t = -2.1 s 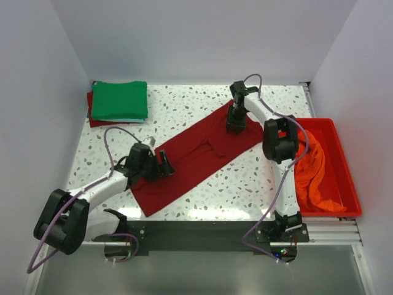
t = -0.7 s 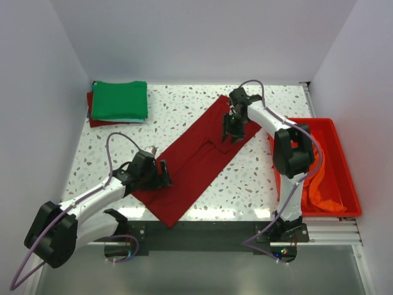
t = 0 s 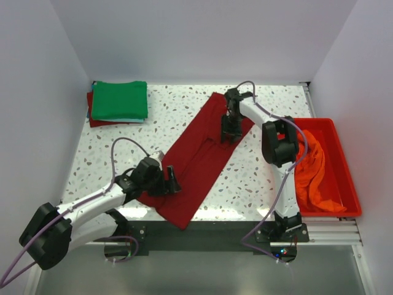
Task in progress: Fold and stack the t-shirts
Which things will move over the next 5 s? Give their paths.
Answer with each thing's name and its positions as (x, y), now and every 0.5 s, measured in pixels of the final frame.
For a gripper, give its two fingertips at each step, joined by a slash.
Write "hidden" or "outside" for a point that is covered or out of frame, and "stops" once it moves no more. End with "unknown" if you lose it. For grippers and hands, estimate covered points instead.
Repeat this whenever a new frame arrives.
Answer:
robot's left gripper: (165, 192)/(181, 189) (174, 196)/(189, 193) (188, 202)/(205, 200) (188, 199)/(207, 198) (171, 189)/(192, 187) (161, 201)/(180, 199) (159, 207)/(177, 205) (160, 210)/(176, 208) (169, 210)/(178, 209) (170, 211)/(174, 211) (174, 213)/(174, 213)
robot's right gripper: (223, 142)/(231, 144) (218, 130)/(226, 132) (212, 124)/(222, 126) (208, 120)/(218, 122) (217, 135)/(228, 136) (238, 205)/(248, 205) (230, 207)/(238, 208) (229, 213)/(234, 213) (230, 213)/(233, 213) stops

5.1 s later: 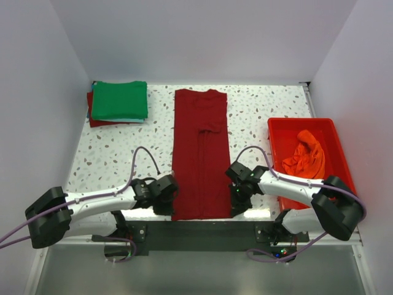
dark red t-shirt: (201, 155) (201, 152) (201, 144) (201, 136) (201, 133) (201, 130) stops
robot's left gripper: (173, 213)/(173, 213) (172, 201)/(172, 201) (172, 183)/(172, 183) (175, 159)/(175, 159) (176, 137)/(176, 137) (176, 135)/(176, 135) (176, 132)/(176, 132) (173, 132)/(181, 129) (167, 125)/(181, 121) (187, 148)/(200, 148) (191, 158)/(203, 159)
robot's right gripper: (232, 216)/(232, 216) (233, 204)/(233, 204) (227, 186)/(227, 186) (225, 159)/(225, 159) (227, 142)/(227, 142) (226, 135)/(226, 135) (228, 132)/(228, 132) (227, 132)/(229, 132) (218, 129)/(227, 130) (203, 142)/(211, 143) (201, 144)/(209, 144)

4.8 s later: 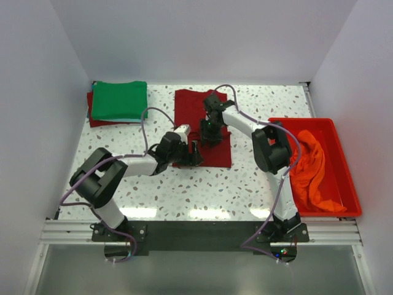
robot's left gripper: (190, 158)/(203, 159) (189, 159)/(202, 160) (186, 161)/(199, 163) (181, 164)/(195, 166) (169, 156)/(183, 154) (159, 168)/(173, 165) (160, 172)/(171, 169) (162, 172)/(170, 170) (166, 167)/(170, 166) (168, 168)/(168, 168) (164, 169)/(164, 169)
robot's right gripper: (202, 146)/(210, 147) (199, 139)/(207, 140) (204, 124)/(212, 125) (208, 123)/(217, 125) (221, 153)/(230, 155) (220, 169)/(228, 171) (223, 170)/(224, 170) (223, 170)/(223, 170) (223, 170)/(223, 170) (223, 170)/(223, 170) (226, 171)/(226, 171)

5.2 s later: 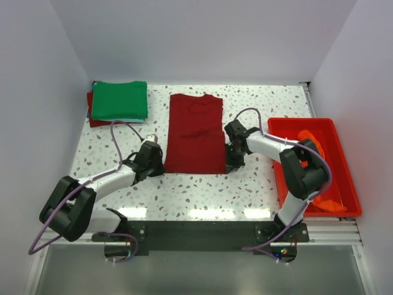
dark red t-shirt: (196, 135) (197, 139) (199, 148) (202, 149) (204, 146) (205, 143) (205, 141) stops
robot's left gripper: (163, 169)/(163, 169) (163, 169)/(163, 169) (162, 179)/(162, 179) (165, 165)/(165, 165) (173, 148)/(173, 148) (174, 136)/(174, 136) (175, 127)/(175, 127) (175, 124)/(175, 124) (166, 118)/(180, 112) (163, 137)/(176, 131) (171, 143)/(183, 139)
robot's right gripper: (227, 172)/(227, 172) (230, 172)/(230, 172) (236, 180)/(236, 180) (240, 171)/(240, 171) (241, 148)/(241, 148) (237, 128)/(237, 128) (233, 116)/(233, 116) (231, 117)/(231, 117) (223, 112)/(234, 113) (221, 119)/(232, 120) (213, 135)/(223, 137)

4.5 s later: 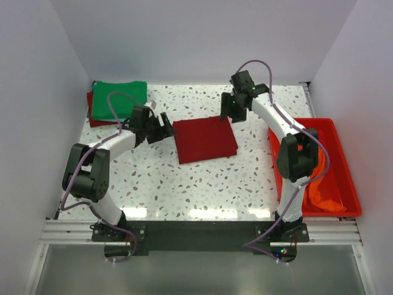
dark red t-shirt: (205, 140) (205, 140) (205, 140) (205, 140) (205, 140) (189, 131) (167, 116) (150, 102) (139, 91) (131, 85) (123, 89)
robot's left gripper: (163, 138)/(176, 133) (172, 144)/(183, 139) (173, 142)/(184, 138) (180, 141)/(191, 137) (184, 140)/(184, 140) (171, 122)/(171, 122) (155, 99)/(156, 99) (143, 81)/(144, 81) (131, 75)/(131, 75) (122, 69)/(123, 69) (89, 81)/(110, 79)
robot's right gripper: (220, 120)/(231, 122) (212, 136)/(222, 137) (212, 140)/(222, 141) (212, 140)/(222, 142) (212, 140)/(222, 142) (215, 144)/(226, 146) (218, 149)/(229, 150) (219, 151)/(230, 152) (221, 155)/(232, 157) (222, 159)/(234, 160) (224, 154)/(236, 155)

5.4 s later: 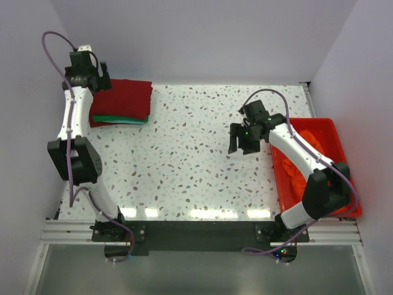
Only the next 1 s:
robot's left gripper: (83, 89)/(105, 84) (126, 118)/(149, 117) (137, 135)/(160, 133)
robot's right gripper: (229, 152)/(242, 153) (233, 147)/(247, 148) (238, 150)/(252, 152)

